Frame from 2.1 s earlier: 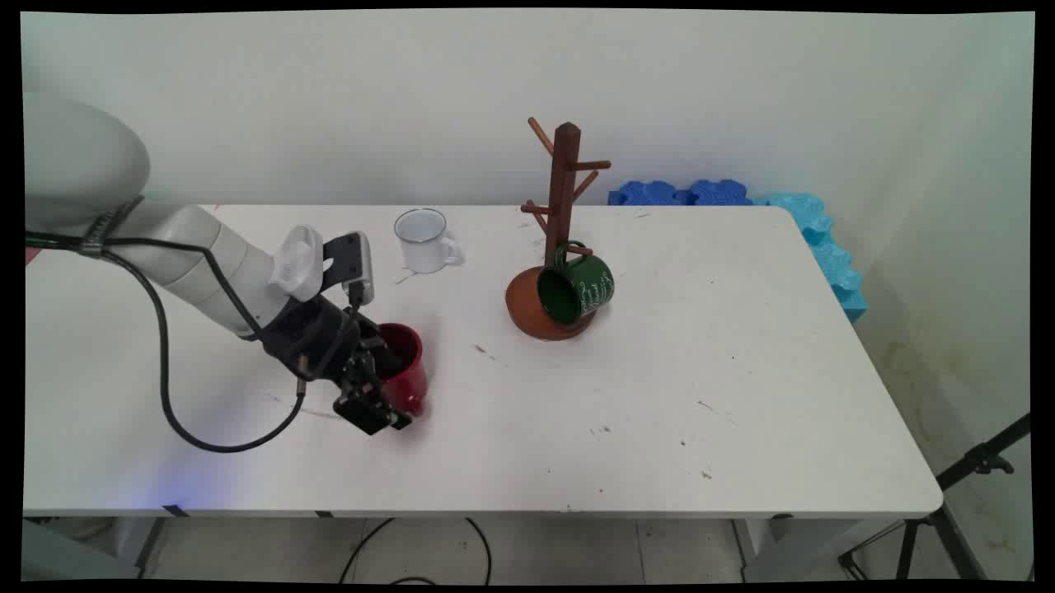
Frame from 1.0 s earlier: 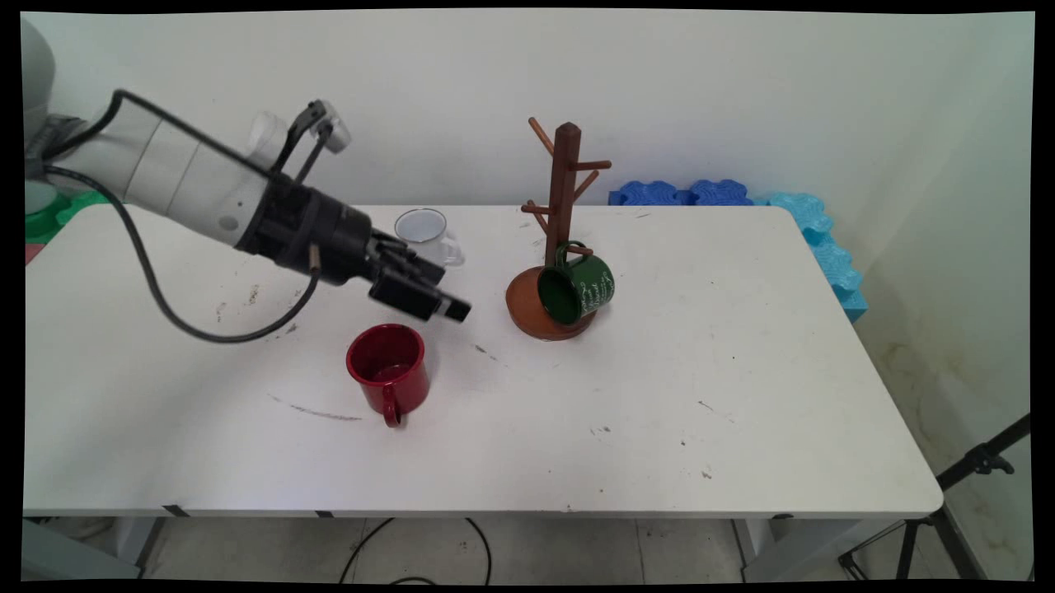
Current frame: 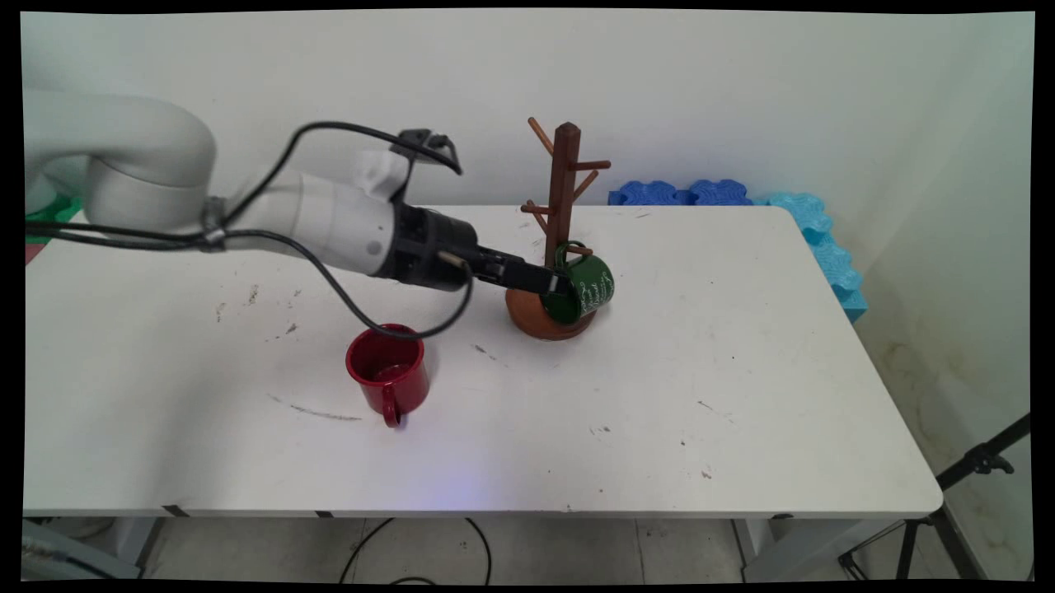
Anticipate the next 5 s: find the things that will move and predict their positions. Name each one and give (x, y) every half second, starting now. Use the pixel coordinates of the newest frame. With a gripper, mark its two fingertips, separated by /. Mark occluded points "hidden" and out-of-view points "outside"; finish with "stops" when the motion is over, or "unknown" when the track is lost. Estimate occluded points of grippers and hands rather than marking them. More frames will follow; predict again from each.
green mug: (577, 287) (577, 287) (577, 287) (577, 287) (577, 287) (584, 281) (591, 278) (596, 279) (598, 282) (590, 292) (554, 288)
robot gripper: (560, 285)/(521, 264) (585, 295)/(546, 274) (599, 300)/(560, 276) (611, 301)/(570, 275) (617, 301)/(578, 272) (611, 293)/(596, 283) (615, 290)/(606, 283) (620, 290)/(612, 284) (624, 295)/(617, 289) (613, 309)/(608, 301) (569, 308)/(566, 300)

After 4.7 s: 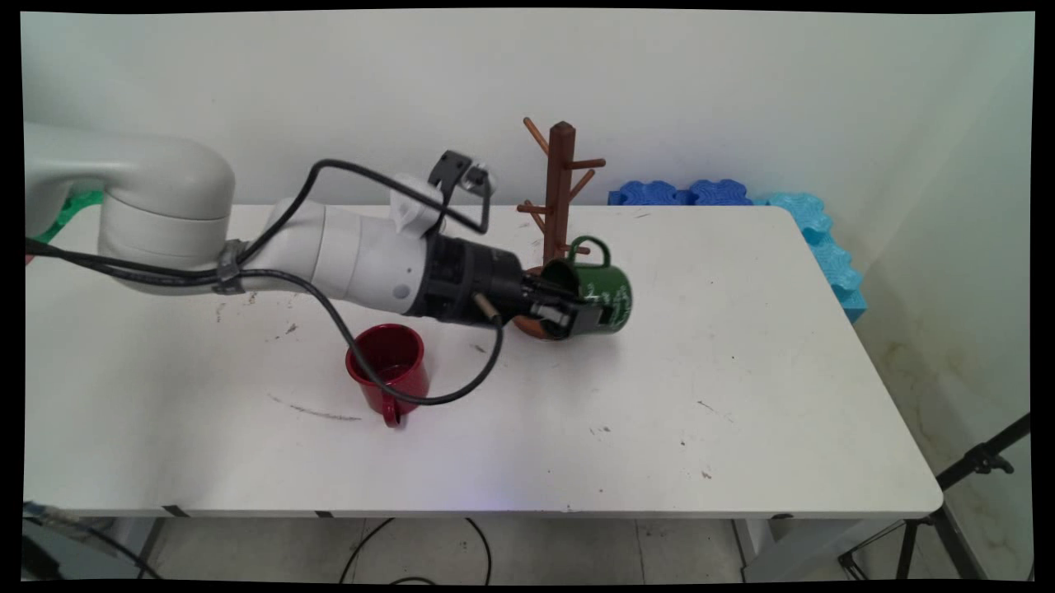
green mug: (587, 296) (538, 284) (489, 272) (443, 259) (409, 247) (395, 249) (393, 261) (394, 271) (401, 278) (407, 284) (412, 287)
robot gripper: (608, 315)/(603, 306) (549, 305)/(547, 296) (491, 295)/(490, 286) (435, 285)/(437, 277) (394, 274)/(399, 267) (377, 276)/(384, 269) (377, 286)/(384, 279) (379, 294)/(386, 288) (386, 301)/(392, 294) (393, 307)/(399, 300) (408, 316)/(409, 297)

